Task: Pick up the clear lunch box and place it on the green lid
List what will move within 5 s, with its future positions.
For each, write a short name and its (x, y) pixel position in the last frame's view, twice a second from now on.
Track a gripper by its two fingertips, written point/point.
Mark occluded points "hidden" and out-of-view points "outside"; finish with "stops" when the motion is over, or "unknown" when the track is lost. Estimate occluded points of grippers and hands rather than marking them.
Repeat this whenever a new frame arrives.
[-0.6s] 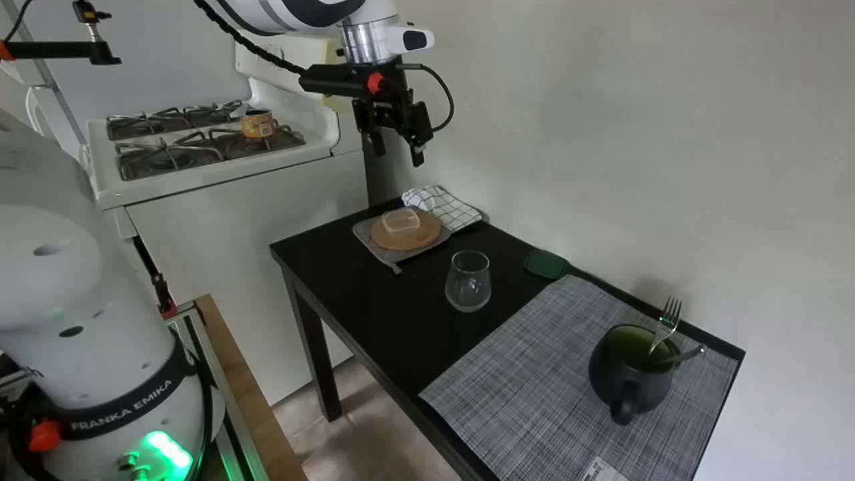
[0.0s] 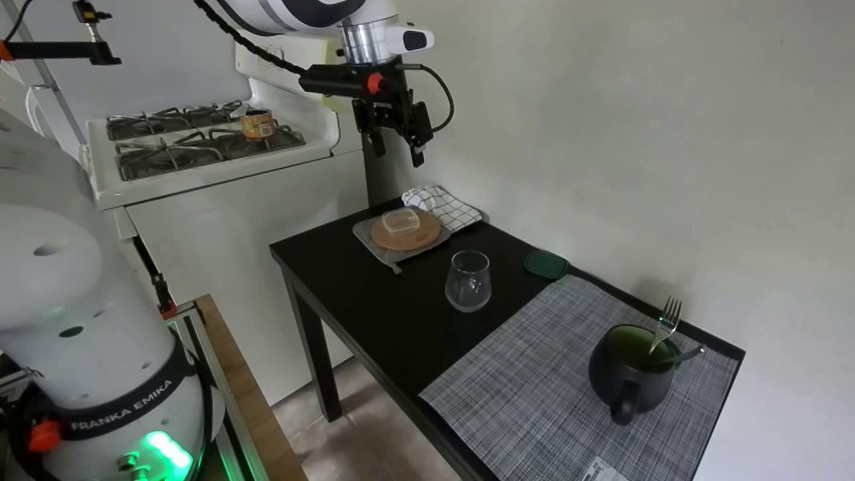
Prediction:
clear plastic lunch box: (401, 220) (401, 220) (401, 220) (401, 220) (401, 220) (401, 220) (401, 220) (401, 220) (402, 219) (414, 212) (435, 207)
gripper: (419, 164)/(384, 157) (419, 164)/(384, 157) (418, 164)/(384, 156) (380, 177)/(361, 165) (371, 203)/(354, 189) (376, 209)/(360, 193) (393, 226)/(380, 207) (399, 236)/(390, 220) (398, 233)/(396, 229) (406, 224)/(405, 222) (424, 217)/(423, 215)

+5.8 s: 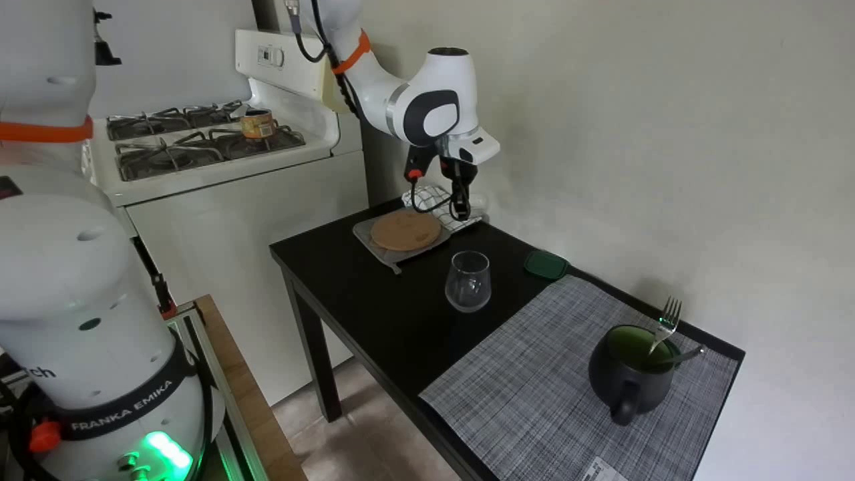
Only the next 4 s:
clear plastic lunch box: (469, 208) (494, 219) (537, 238) (541, 243) (545, 249) (546, 250) (546, 249) (546, 254) (546, 259)
gripper: (463, 219)/(463, 216) (489, 228)/(489, 226) (526, 247)/(527, 245) (519, 269)/(521, 267) (517, 263)/(519, 261) (519, 257)/(521, 256) (524, 257)/(526, 255) (524, 260)/(526, 258) (526, 262)/(539, 248)

